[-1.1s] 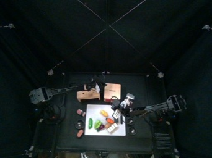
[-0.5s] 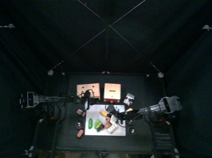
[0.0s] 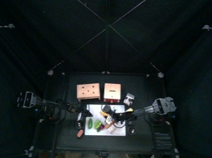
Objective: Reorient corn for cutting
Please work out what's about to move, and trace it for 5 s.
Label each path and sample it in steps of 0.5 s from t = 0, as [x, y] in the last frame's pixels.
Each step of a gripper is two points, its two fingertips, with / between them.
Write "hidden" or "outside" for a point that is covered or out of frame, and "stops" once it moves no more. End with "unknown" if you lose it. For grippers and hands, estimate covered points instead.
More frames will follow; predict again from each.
robot's left gripper: [93, 115]/[92, 117] [88, 114]/[86, 120] [88, 114]/[85, 120] [88, 113]/[86, 119] stops
robot's right gripper: [103, 118]/[106, 113] [101, 116]/[104, 111] [101, 116]/[105, 110] [100, 116]/[105, 111] [101, 115]/[105, 111] [99, 114]/[104, 111] [100, 111]/[105, 110] stops

